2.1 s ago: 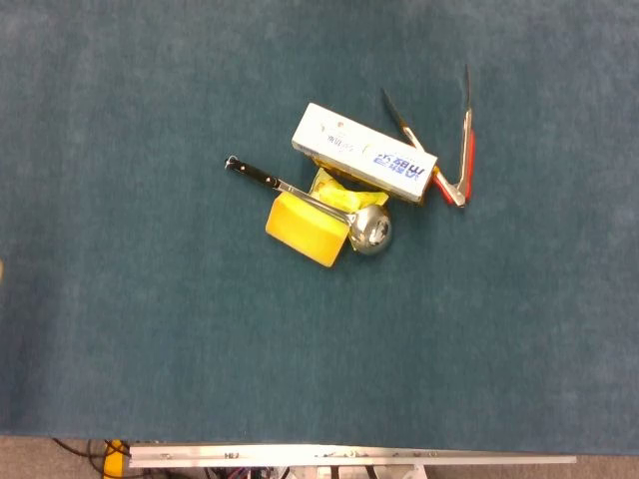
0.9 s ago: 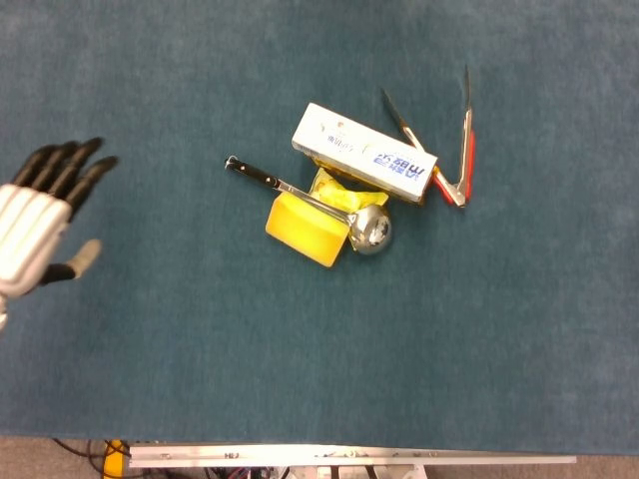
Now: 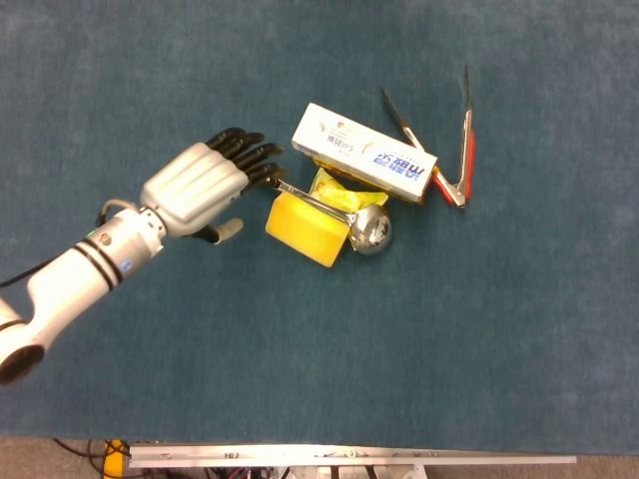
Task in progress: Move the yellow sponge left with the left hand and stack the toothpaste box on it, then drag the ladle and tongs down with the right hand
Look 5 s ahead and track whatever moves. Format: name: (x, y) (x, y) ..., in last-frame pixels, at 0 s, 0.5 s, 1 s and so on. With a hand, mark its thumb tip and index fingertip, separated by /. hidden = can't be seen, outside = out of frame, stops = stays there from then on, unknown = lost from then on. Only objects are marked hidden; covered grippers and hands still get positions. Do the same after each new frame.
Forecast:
yellow sponge: (308, 230) (308, 230) (308, 230) (308, 230) (306, 234) (287, 245) (238, 254) (175, 262) (137, 274) (143, 287) (153, 304)
steel ladle: (319, 206) (319, 206) (319, 206) (319, 206) (317, 211) (303, 224) (295, 230) stops
left robot hand: (240, 223)/(280, 168) (249, 227)/(288, 175) (254, 236)/(292, 185) (264, 238)/(302, 191) (274, 241)/(307, 200) (267, 246)/(288, 215) (222, 255)/(236, 228) (158, 265)/(171, 238) (123, 279)/(133, 251) (128, 291)/(138, 265) (138, 306)/(151, 281)

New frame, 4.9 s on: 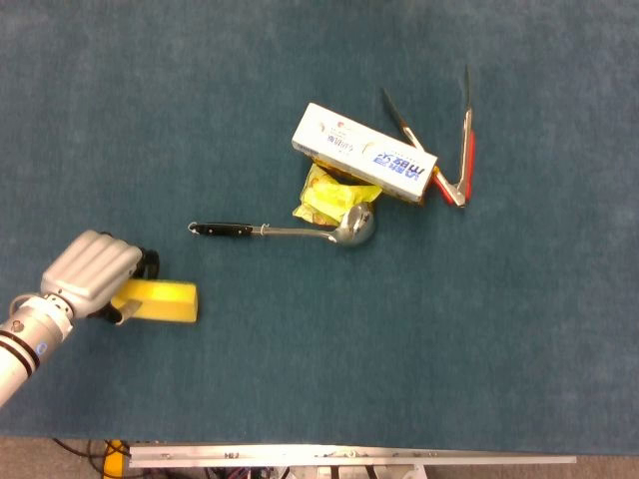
yellow sponge: (154, 300) (149, 319) (152, 298) stops
toothpaste box: (364, 153) (364, 153) (364, 153) (364, 153) (364, 153) (364, 153) (364, 153) (364, 153) (356, 156) (330, 164) (284, 200)
left robot hand: (139, 302)/(152, 277) (133, 322)/(149, 294) (137, 316)/(168, 245) (161, 244)/(196, 169) (151, 250)/(186, 173) (116, 272)/(148, 192) (102, 291)/(132, 210) (97, 296)/(126, 215) (95, 299)/(124, 217) (94, 300)/(122, 218) (90, 305)/(117, 222)
right robot hand: outside outside outside outside (585, 224)/(573, 127) (477, 210)/(452, 107) (412, 202)/(382, 107) (394, 200)/(364, 109) (382, 196)/(357, 122) (357, 202)/(333, 133) (314, 235)/(284, 167)

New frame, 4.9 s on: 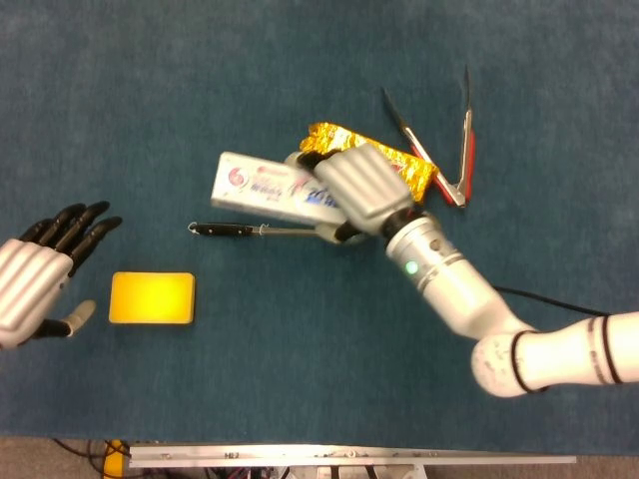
toothpaste box: (290, 193) (263, 229) (256, 241) (253, 249) (253, 249) (253, 249) (253, 249) (254, 249) (250, 242) (211, 238) (148, 258)
steel ladle: (295, 230) (295, 230) (296, 226) (297, 224) (297, 224) (297, 224) (297, 224) (297, 224) (295, 227) (294, 245) (295, 250)
left robot hand: (92, 303)/(120, 221) (81, 310)/(108, 226) (89, 305)/(117, 221) (115, 299)/(147, 217) (174, 290)/(212, 214) (212, 277)/(245, 206) (225, 272)/(247, 212) (230, 267)/(244, 218) (225, 259)/(237, 216) (185, 254)/(195, 214) (121, 277)/(130, 235)
right robot hand: (318, 229)/(290, 160) (297, 259)/(262, 198) (301, 249)/(260, 186) (347, 217)/(303, 147) (459, 174)/(428, 87) (517, 185)/(494, 94) (534, 189)/(514, 98) (541, 186)/(523, 94) (546, 183)/(530, 90) (547, 182)/(533, 89) (541, 187)/(525, 94)

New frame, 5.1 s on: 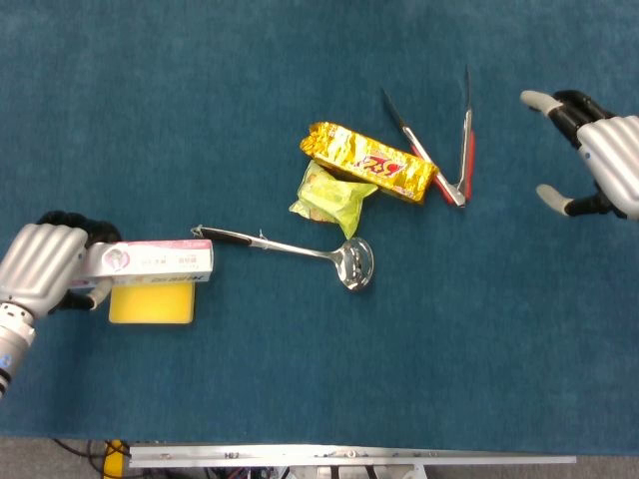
toothpaste box: (135, 263) (134, 279) stops
left robot hand: (108, 282)/(117, 241) (110, 301)/(122, 242) (117, 280)/(127, 212) (105, 260)/(120, 184) (85, 266)/(98, 186) (68, 276)/(75, 195) (55, 284)/(61, 203) (53, 289)/(58, 207) (56, 290)/(61, 209) (60, 292)/(65, 211) (63, 292)/(68, 212)
right robot hand: (539, 189)/(523, 96) (543, 189)/(528, 96) (546, 191)/(531, 98) (518, 239)/(480, 146) (462, 275)/(391, 209) (403, 283)/(340, 242) (367, 277)/(316, 245) (347, 277)/(307, 255) (344, 277)/(315, 255) (339, 279)/(323, 257) (330, 275)/(321, 255)

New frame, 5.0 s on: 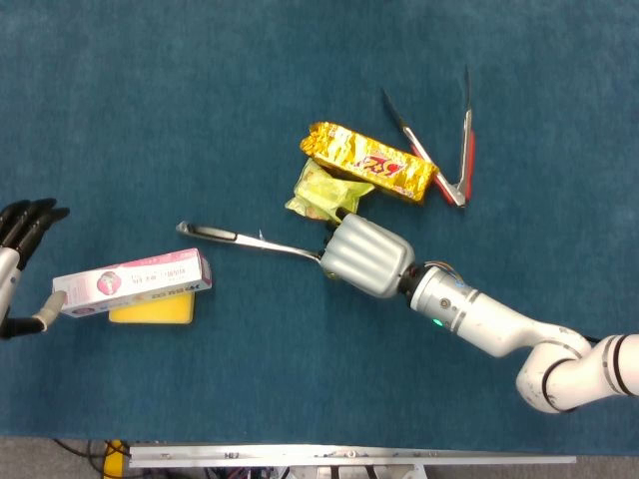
steel ladle: (286, 247) (307, 255) (355, 292) (391, 325) (393, 330) stops
left robot hand: (63, 292)/(68, 212) (67, 295)/(74, 214) (87, 295)/(98, 215) (105, 298)/(121, 219) (106, 298)/(123, 219) (99, 299)/(113, 219) (83, 302)/(95, 222) (73, 304)/(82, 225) (72, 304)/(81, 225) (74, 304)/(85, 225) (78, 304)/(89, 225)
right robot hand: (330, 275)/(321, 255) (355, 289)/(345, 265) (408, 325)/(397, 303) (446, 348)/(433, 327) (469, 327)/(426, 299) (492, 249)/(437, 199) (475, 188)/(434, 136) (460, 181)/(428, 124) (458, 186)/(429, 133) (471, 188)/(441, 142) (489, 193)/(456, 153)

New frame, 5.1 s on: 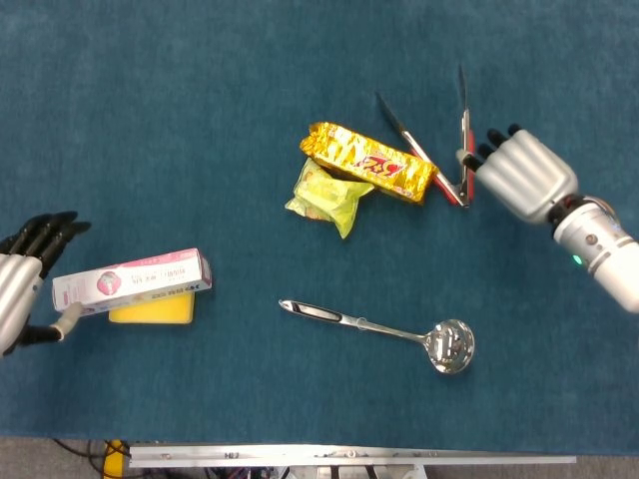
red-handled tongs: (443, 151) (443, 151) (443, 151) (453, 144) (470, 146) (477, 174) (477, 173) (477, 173) (477, 173) (497, 174) (498, 180)
left robot hand: (79, 304)/(90, 226) (66, 309)/(73, 230) (53, 311)/(58, 232) (55, 312)/(60, 233) (58, 312)/(64, 233) (63, 313)/(70, 233) (63, 314)/(70, 234) (54, 318)/(58, 237) (54, 318)/(57, 237) (55, 317)/(60, 237) (57, 318)/(63, 237)
right robot hand: (493, 194)/(459, 155) (471, 172)/(431, 115) (457, 142)/(419, 90) (477, 142)/(446, 95) (501, 155)/(473, 112) (539, 203)/(501, 157) (533, 223)/(470, 157) (498, 207)/(449, 157) (486, 200)/(443, 156) (487, 200)/(442, 149) (484, 206)/(445, 160)

